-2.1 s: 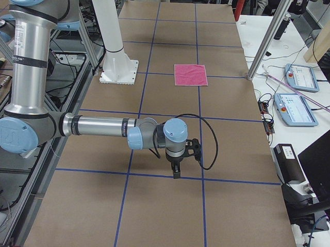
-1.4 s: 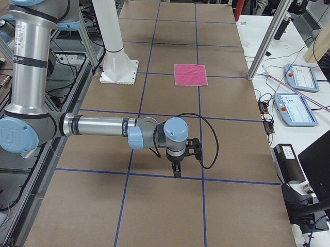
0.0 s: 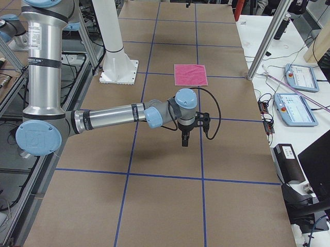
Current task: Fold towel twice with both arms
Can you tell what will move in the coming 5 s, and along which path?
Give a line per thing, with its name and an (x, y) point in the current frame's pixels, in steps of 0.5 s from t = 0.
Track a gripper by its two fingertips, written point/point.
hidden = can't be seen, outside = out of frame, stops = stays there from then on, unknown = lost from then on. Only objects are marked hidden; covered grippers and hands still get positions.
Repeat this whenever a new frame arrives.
robot's left gripper: (188, 6)/(186, 7) (186, 16)/(186, 19) (181, 31)/(184, 34) (176, 44)/(179, 48) (177, 52)/(181, 56) (178, 58)/(182, 61) (177, 61)/(180, 64) (176, 62)/(179, 65) stops
robot's right gripper: (187, 129)/(186, 145) (188, 113)/(186, 127) (189, 95)/(184, 107) (187, 83)/(181, 93) (184, 80)/(178, 90) stops

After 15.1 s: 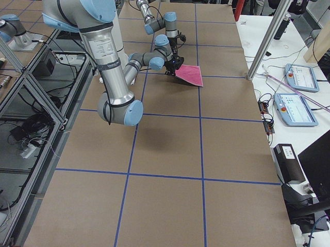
pink and grey towel: (188, 74) (189, 74) (190, 74) (191, 74) (193, 75) (193, 76) (194, 76) stops
robot's left gripper: (173, 62)/(174, 62) (179, 58)/(179, 59) (185, 56)/(185, 56) (191, 58)/(191, 58) (194, 59)/(194, 59) (194, 60)/(194, 60) (197, 62)/(197, 62) (198, 61)/(198, 61) (198, 60)/(199, 62) (196, 57)/(201, 61) (194, 58)/(198, 61)
robot's right gripper: (174, 75)/(174, 76) (177, 74)/(177, 75) (180, 74)/(180, 75) (186, 75)/(186, 75) (193, 77)/(193, 77) (197, 78)/(197, 79) (197, 79)/(197, 79) (199, 79)/(198, 79) (202, 79)/(201, 82) (205, 77)/(201, 86) (204, 84)/(202, 94)

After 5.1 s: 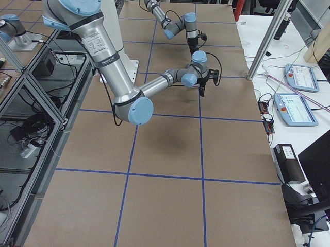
pink and grey towel: (196, 76) (196, 76) (196, 76) (196, 76) (196, 76) (196, 76) (196, 76) (196, 76) (194, 74) (190, 69) (187, 66)
robot's left gripper: (193, 58)/(197, 61) (190, 60)/(193, 61) (189, 61)/(194, 62) (188, 63)/(193, 63) (187, 64)/(191, 64) (187, 64)/(190, 65) (187, 64)/(190, 65) (188, 64)/(189, 65) (187, 62)/(187, 62) (183, 57)/(183, 57) (181, 52)/(181, 52)
robot's right gripper: (204, 85)/(203, 96) (205, 90)/(205, 101) stops

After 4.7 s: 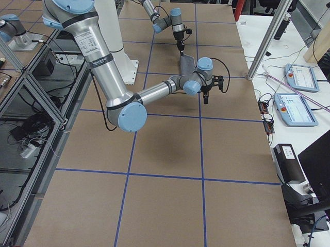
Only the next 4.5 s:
robot's left gripper: (182, 55)/(182, 55) (181, 50)/(181, 50) (182, 51)/(182, 51) (185, 56)/(185, 56) (185, 62)/(185, 62) (187, 66)/(187, 66) (185, 67)/(186, 69) (185, 59)/(187, 63) (182, 40)/(181, 46) (185, 21)/(181, 27)
robot's right gripper: (205, 92)/(206, 103) (205, 92)/(206, 103) (205, 92)/(206, 103) (205, 94)/(205, 105) (205, 95)/(206, 106) (205, 96)/(206, 107) (205, 96)/(206, 107) (205, 101)/(206, 112) (206, 121)/(209, 134) (201, 147)/(206, 162)

